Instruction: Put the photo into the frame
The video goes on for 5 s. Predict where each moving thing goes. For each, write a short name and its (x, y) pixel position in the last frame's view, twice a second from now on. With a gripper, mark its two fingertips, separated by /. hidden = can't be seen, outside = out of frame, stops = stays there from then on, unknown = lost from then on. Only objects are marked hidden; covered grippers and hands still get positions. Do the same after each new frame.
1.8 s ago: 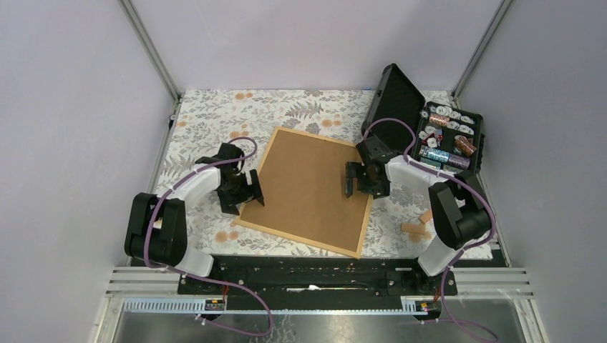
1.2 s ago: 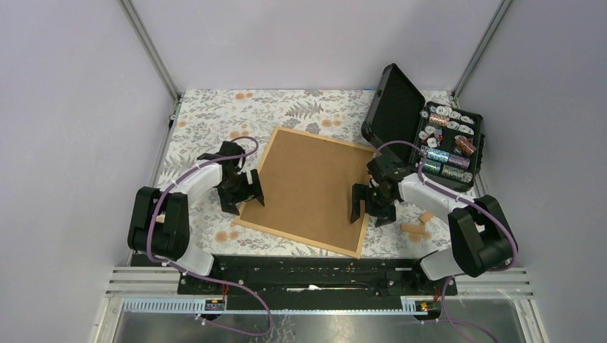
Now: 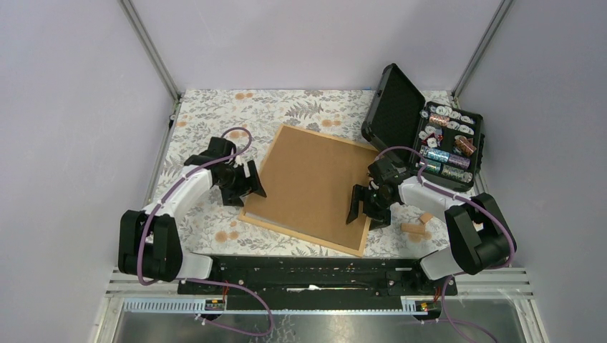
wooden picture frame with brown backing: (315, 186) (319, 182) (323, 179) (321, 177) (319, 175) (316, 174) stops
robot's left gripper: (246, 204)/(266, 195) (251, 195)/(266, 188) (255, 185)/(266, 178) (259, 170)/(268, 161) (257, 168)/(269, 160) (243, 157)/(266, 150) (232, 175)/(255, 166) (250, 216)/(263, 204) (262, 222)/(270, 213) (262, 223)/(272, 212) (268, 220)/(273, 214)
robot's right gripper: (347, 222)/(368, 228) (347, 222)/(368, 228) (349, 223)/(370, 229) (348, 223)/(368, 228) (347, 226)/(359, 229) (324, 227)/(337, 231) (324, 223)/(344, 221) (309, 217)/(329, 205) (293, 225)/(308, 209) (290, 220)/(302, 208) (289, 219)/(301, 208)

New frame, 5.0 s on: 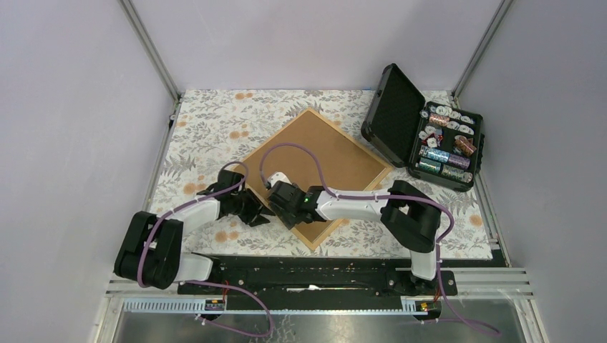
robot's left gripper: (268, 221)/(273, 214) (270, 221)/(275, 214) (273, 218)/(275, 214) (274, 217)/(275, 214) (274, 217)/(275, 215) (276, 216)/(278, 214) (276, 216)/(278, 214) (276, 216)/(278, 214) (277, 216)/(278, 214) (277, 216)/(279, 214) (250, 215)/(268, 198)
robot's right gripper: (289, 219)/(301, 208) (289, 217)/(300, 206) (300, 206)/(314, 192) (291, 221)/(305, 203) (288, 218)/(300, 200) (298, 208)/(309, 192) (298, 210)/(314, 191) (300, 229)/(312, 211) (299, 221)/(311, 203) (307, 210)/(319, 192) (302, 211)/(321, 198)

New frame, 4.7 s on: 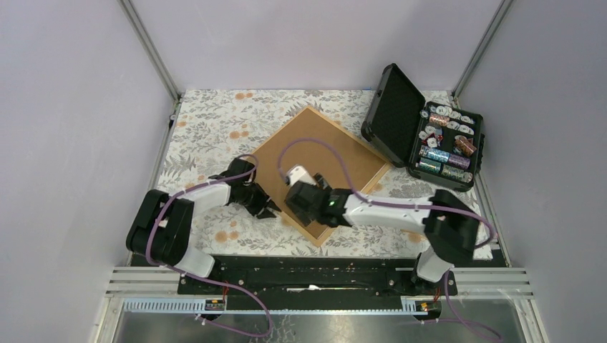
wooden picture frame with brown backing: (313, 171) (313, 171) (313, 171) (313, 171) (313, 171) (310, 177) (317, 186) (323, 190) stops
robot's left gripper: (274, 215)/(279, 210) (237, 203)/(251, 183) (230, 183)/(240, 167) (230, 139)/(244, 123) (251, 142)/(264, 128) (246, 169)/(257, 153) (257, 212)/(267, 192) (252, 193)/(262, 181) (261, 200)/(274, 192) (265, 199)/(277, 192) (267, 200)/(279, 193)
robot's right gripper: (305, 211)/(324, 195) (290, 216)/(308, 207) (271, 189)/(286, 185) (276, 192)/(294, 189) (339, 198)/(363, 202) (337, 198)/(360, 199) (324, 177)/(347, 174) (339, 172)/(364, 170) (366, 190)/(385, 194) stops

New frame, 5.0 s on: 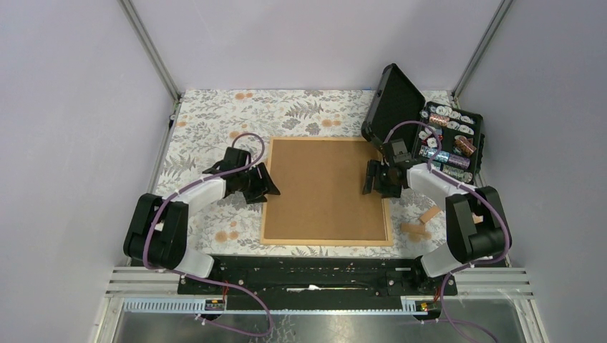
wooden picture frame with brown backing: (326, 190) (327, 190) (330, 188) (330, 188) (323, 190) (323, 190) (323, 190) (322, 190) (322, 190) (322, 190) (314, 190)
robot's left gripper: (267, 200)/(279, 193) (269, 200)/(281, 193) (277, 199)/(287, 197) (276, 199)/(298, 199) (269, 184)/(295, 180) (252, 195)/(270, 183) (260, 192)/(275, 181) (253, 173)/(267, 163) (277, 153)/(292, 145) (279, 152)/(294, 143) (273, 156)/(294, 148)

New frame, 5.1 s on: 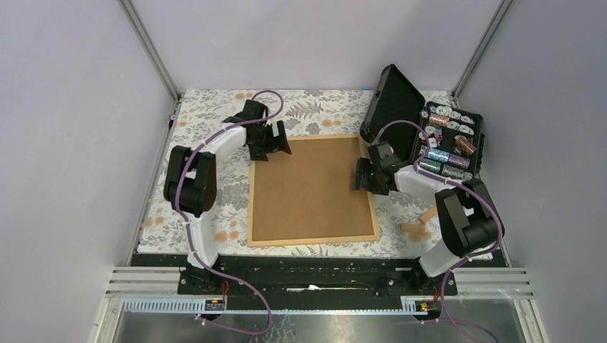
wooden picture frame with brown backing: (311, 190) (293, 189) (292, 189) (284, 191) stops
robot's left gripper: (269, 159)/(290, 152) (310, 181)/(326, 178) (315, 191)/(327, 188) (303, 191)/(315, 187) (322, 165)/(330, 161) (314, 169)/(320, 165) stops
robot's right gripper: (353, 188)/(371, 191) (348, 189)/(362, 193) (347, 198)/(357, 200) (337, 203)/(349, 208) (345, 167)/(353, 170) (344, 164)/(352, 166) stops

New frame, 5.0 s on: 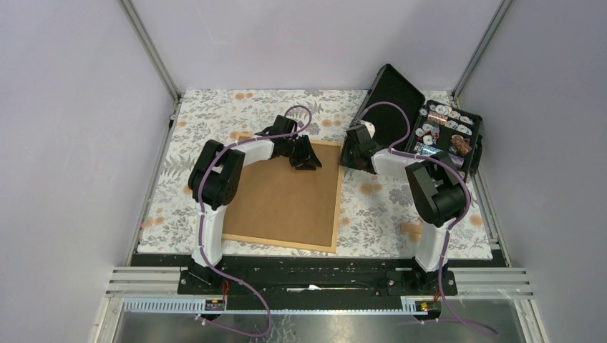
robot's left gripper: (314, 168)/(320, 165) (314, 168)/(320, 165) (314, 168)/(320, 165) (314, 169)/(320, 166) (314, 169)/(319, 166) (314, 169)/(320, 166) (268, 164)/(287, 153) (205, 188)/(224, 171) (239, 211)/(261, 197) (239, 174)/(262, 160) (244, 142)/(265, 132)
robot's right gripper: (340, 162)/(348, 164) (341, 164)/(349, 165) (340, 163)/(347, 165) (338, 160)/(346, 162) (337, 162)/(348, 164) (332, 171)/(345, 174) (324, 192)/(345, 192) (319, 192)/(341, 191) (309, 147)/(331, 143) (305, 139)/(329, 134) (354, 195)/(372, 200)

